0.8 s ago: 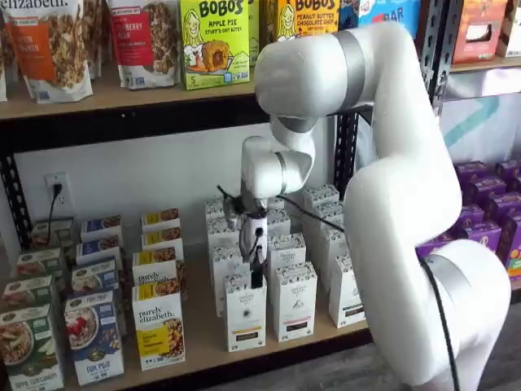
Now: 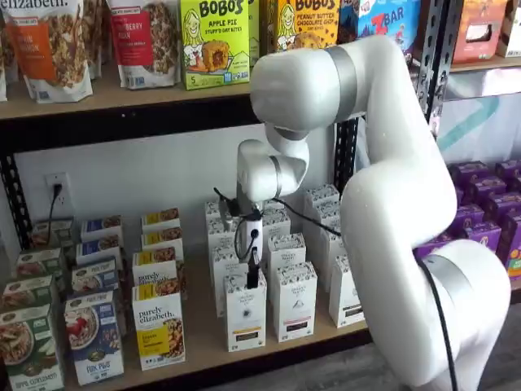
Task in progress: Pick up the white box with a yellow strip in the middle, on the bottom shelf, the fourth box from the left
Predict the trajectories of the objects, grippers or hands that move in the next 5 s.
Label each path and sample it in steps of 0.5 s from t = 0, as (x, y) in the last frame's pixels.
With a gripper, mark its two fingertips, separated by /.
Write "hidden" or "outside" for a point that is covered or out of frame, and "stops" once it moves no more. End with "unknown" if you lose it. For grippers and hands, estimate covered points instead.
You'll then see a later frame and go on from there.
white box with yellow strip: (245, 312) (245, 312) (245, 312) (245, 312) (245, 312) (245, 312) (245, 312) (247, 313) (248, 314) (252, 319) (256, 326)
gripper: (252, 284)/(244, 262) (251, 288)/(243, 266) (252, 291)/(245, 269) (254, 296)/(246, 274) (254, 300)/(247, 277) (250, 302)/(244, 283) (248, 303)/(243, 284) (250, 299)/(245, 286) (251, 300)/(247, 287) (255, 304)/(250, 291) (260, 309)/(255, 296)

